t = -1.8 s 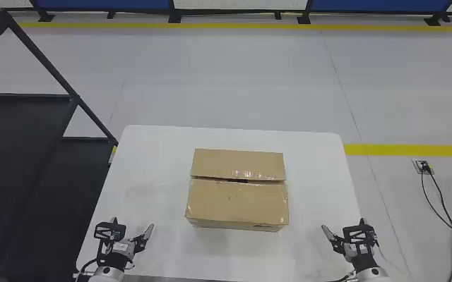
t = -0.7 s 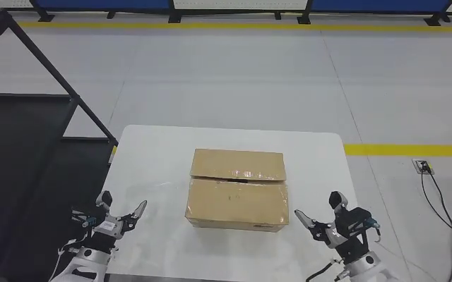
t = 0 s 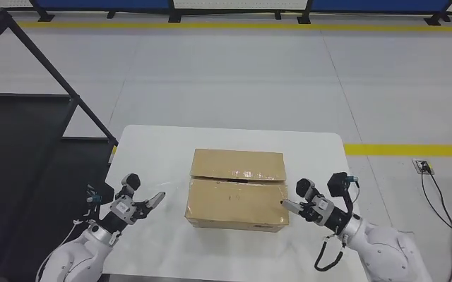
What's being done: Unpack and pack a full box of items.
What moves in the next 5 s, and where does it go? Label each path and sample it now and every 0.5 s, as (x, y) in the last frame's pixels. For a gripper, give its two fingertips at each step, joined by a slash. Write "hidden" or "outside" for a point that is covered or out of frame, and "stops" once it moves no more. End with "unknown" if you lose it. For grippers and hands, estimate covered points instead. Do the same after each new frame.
brown cardboard box: (238, 190) (238, 190) (238, 194) (238, 197) (237, 203) (237, 208) (237, 207) (237, 206) (237, 200) (238, 194) (238, 196)
left gripper: (133, 176)/(165, 192) (139, 174)/(169, 191) (150, 180)/(177, 202) (161, 185)/(185, 212) (172, 196)/(192, 228) (175, 205)/(194, 238) (176, 206)/(197, 238) (177, 206)/(198, 238) (177, 206)/(197, 238) (176, 207)/(197, 238) (180, 211)/(201, 242)
right gripper: (281, 202)/(301, 182) (283, 197)/(300, 180) (285, 221)/(294, 198) (287, 245)/(289, 215) (285, 271)/(281, 235) (290, 213)/(286, 210) (279, 190)/(277, 203) (272, 157)/(268, 176) (265, 130)/(266, 152) (258, 115)/(266, 137) (251, 117)/(263, 137)

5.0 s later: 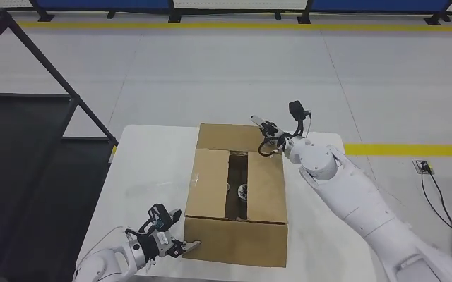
left gripper: (180, 211)/(201, 242) (179, 214)/(200, 243) (182, 215)/(203, 245) (171, 208)/(194, 238) (150, 198)/(177, 227) (139, 194)/(169, 219) (150, 195)/(180, 219) (159, 194)/(191, 219) (154, 188)/(190, 205) (140, 192)/(177, 205) (126, 196)/(163, 205)
right gripper: (251, 117)/(263, 137) (250, 120)/(262, 140) (253, 121)/(265, 141) (245, 126)/(254, 145) (230, 135)/(239, 152) (221, 153)/(232, 169) (212, 151)/(223, 169) (201, 146)/(212, 164) (184, 150)/(196, 164) (195, 147)/(203, 161) (205, 144)/(211, 158)

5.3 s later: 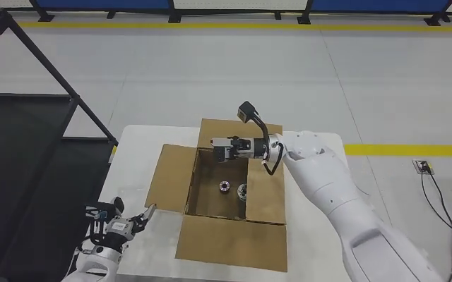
brown cardboard box: (230, 194) (230, 194) (230, 194) (230, 194) (230, 194) (230, 194) (230, 194) (230, 194) (234, 193) (234, 193) (240, 192)
left gripper: (118, 198)/(155, 204) (118, 199)/(155, 205) (113, 197)/(151, 203) (109, 196)/(147, 201) (100, 190)/(139, 199) (199, 192)/(227, 231) (219, 188)/(245, 220) (242, 195)/(261, 210) (253, 188)/(277, 210) (270, 177)/(298, 201) (298, 184)/(327, 212)
right gripper: (211, 142)/(215, 156) (214, 142)/(219, 157) (215, 142)/(220, 157) (216, 141)/(220, 156) (220, 137)/(222, 152) (268, 137)/(261, 146) (297, 154)/(287, 161) (326, 157)/(307, 159) (337, 165)/(315, 166) (376, 173)/(345, 166) (413, 186)/(374, 176)

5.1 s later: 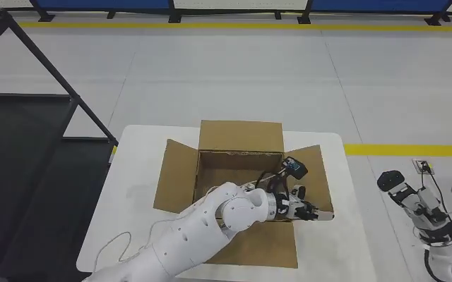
large round metal part: (249, 191) hidden hidden hidden (246, 190) (246, 190) (246, 190) (246, 190) (245, 188) (235, 180) (258, 161)
left gripper: (304, 187)/(333, 216) (304, 193)/(333, 217) (301, 168)/(331, 191) (238, 165)/(264, 184) (136, 176)/(155, 188) (114, 192)/(128, 202) (78, 190)/(87, 192) (56, 189)/(62, 185) stops
right gripper: (420, 189)/(380, 179) (415, 185)/(376, 178) (414, 171)/(375, 169) (365, 161)/(342, 160) (284, 154)/(287, 151) (254, 175)/(266, 166) (243, 184)/(258, 178) (237, 191)/(253, 186) (236, 191)/(252, 186) (227, 184)/(243, 178) (250, 164)/(266, 157)

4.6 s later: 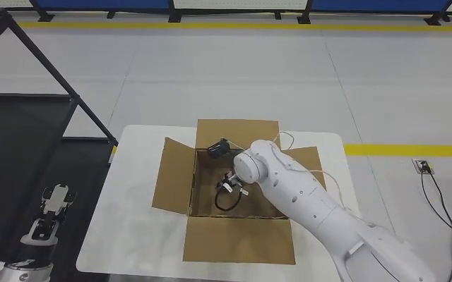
large round metal part: (232, 178) (265, 157) (335, 165) (338, 197) (334, 202) (332, 204) (332, 204) hidden (332, 204) stops
right gripper: (224, 182)/(239, 176) (257, 160)/(273, 153) (328, 166)/(343, 161) (331, 199)/(346, 196) (327, 202)/(343, 201) (328, 189)/(358, 206) (297, 161)/(336, 171) (220, 178)/(251, 174) (211, 195)/(238, 183) (218, 190)/(232, 184) (218, 183)/(231, 178)

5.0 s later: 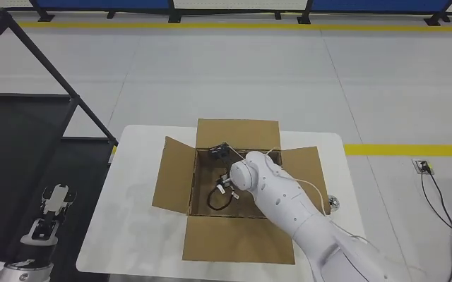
small metal cylinder: (225, 180) (251, 169) (278, 166) (309, 198) (339, 230) (335, 229) stops
right gripper: (218, 183)/(231, 178) (244, 172)/(258, 166) (271, 169)/(285, 163) (303, 197)/(316, 198) (334, 226)/(346, 233) (329, 225)/(343, 234) (326, 220)/(341, 235) (326, 197)/(338, 219) (321, 179)/(332, 199) (322, 187)/(330, 199) (320, 183)/(326, 183)

